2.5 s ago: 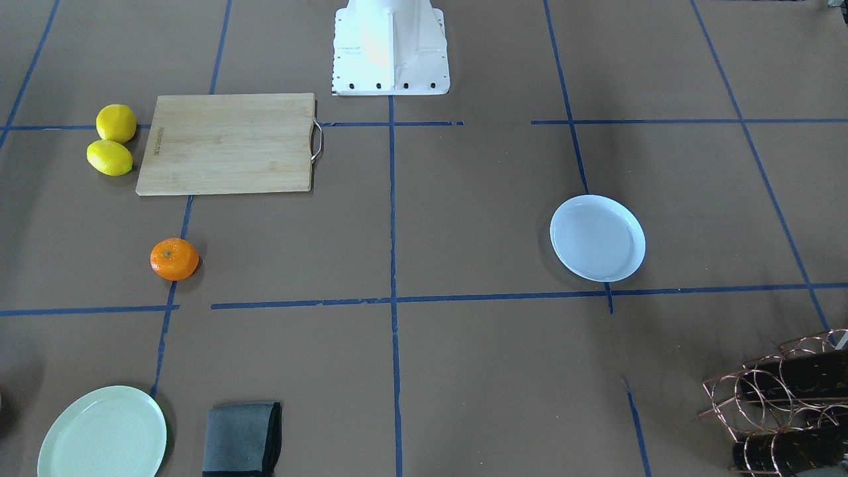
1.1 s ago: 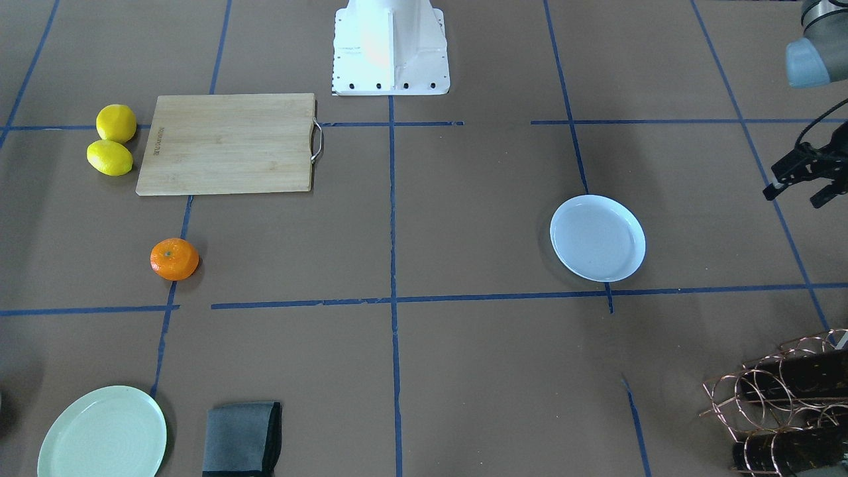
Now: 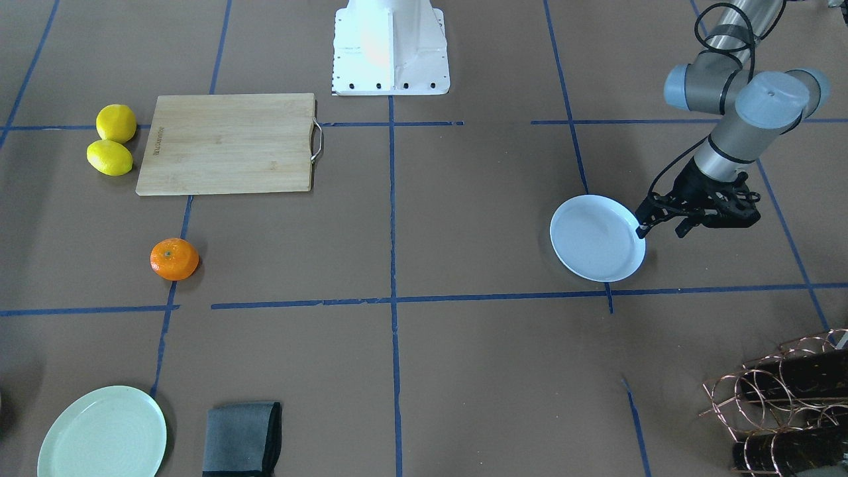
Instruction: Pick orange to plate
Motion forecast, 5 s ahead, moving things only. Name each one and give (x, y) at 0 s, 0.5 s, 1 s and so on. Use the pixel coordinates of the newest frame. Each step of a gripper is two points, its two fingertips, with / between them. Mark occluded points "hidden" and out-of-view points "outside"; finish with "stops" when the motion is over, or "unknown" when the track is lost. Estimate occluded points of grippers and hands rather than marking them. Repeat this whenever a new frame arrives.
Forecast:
pale blue plate: (598, 238) (598, 238) (597, 238) (593, 240) (582, 250) (554, 255) (459, 238) (407, 231) (393, 233) stops
robot's left gripper: (678, 235)/(639, 235) (651, 236)/(621, 236) (641, 237)/(624, 237) (634, 235)/(632, 235) (644, 233)/(643, 233) (603, 248)/(602, 248) (490, 223)/(489, 223) (439, 210)/(438, 210) (439, 209)/(428, 213) (475, 213)/(439, 225) (523, 211)/(481, 222)
robot's right gripper: outside outside outside outside outside outside outside (18, 227)/outside (42, 226)/outside (76, 228)/(21, 230) (145, 234)/(93, 235)

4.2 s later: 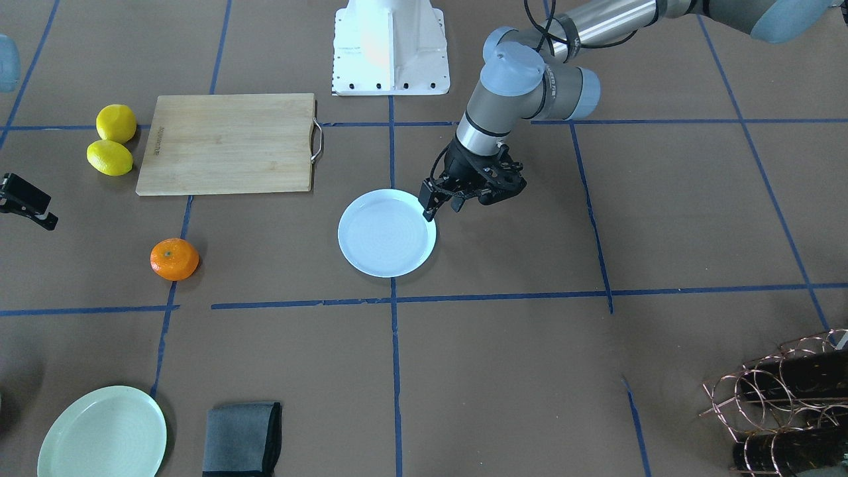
orange: (175, 260) (175, 260) (175, 260) (175, 260) (175, 260) (175, 260) (177, 261) (180, 260) (241, 239) (304, 218) (349, 210)
robot's left gripper: (452, 211)/(428, 218) (495, 213)/(457, 224) (548, 213)/(503, 223) (588, 214)/(540, 225) (597, 214)/(549, 225) (599, 213)/(551, 224) (600, 213)/(552, 224) (600, 213)/(552, 225) (640, 216)/(587, 224) (728, 224)/(667, 226) (834, 217)/(767, 211)
robot's right gripper: (54, 226)/outside (107, 231)/(53, 233) (167, 236)/(115, 238) (188, 246)/(137, 248) (198, 254)/(147, 256) (201, 255)/(151, 256) (206, 262)/(156, 263) (205, 262)/(163, 264) (231, 237)/(190, 242) (317, 207)/(275, 214) (386, 215)/(348, 221)

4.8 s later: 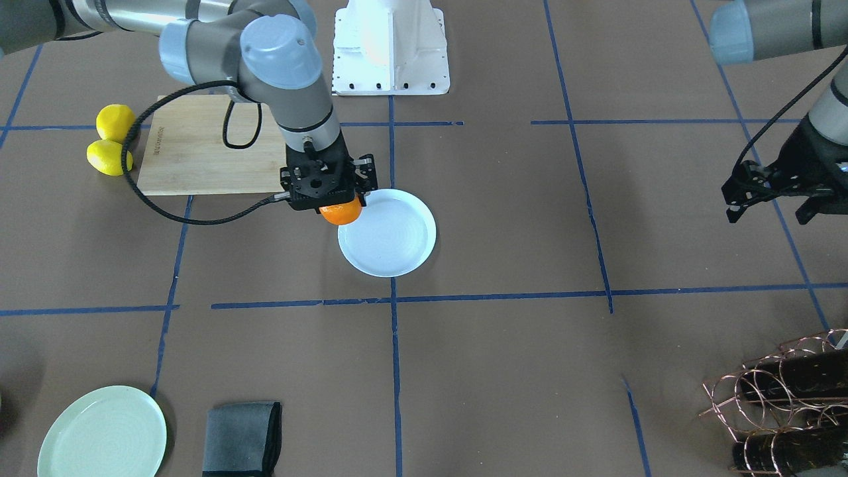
orange: (341, 205) (359, 216) (378, 227) (388, 233) stops
robot's left gripper: (793, 221)/(729, 219) outside/(805, 203) outside/(823, 198) outside/(838, 195) outside outside outside outside outside outside outside
robot's right gripper: (361, 205)/(321, 212) (402, 226)/(365, 232) (411, 226)/(367, 233) (406, 224)/(356, 232) (268, 215)/(205, 227) (91, 218)/(20, 236) outside outside outside outside outside

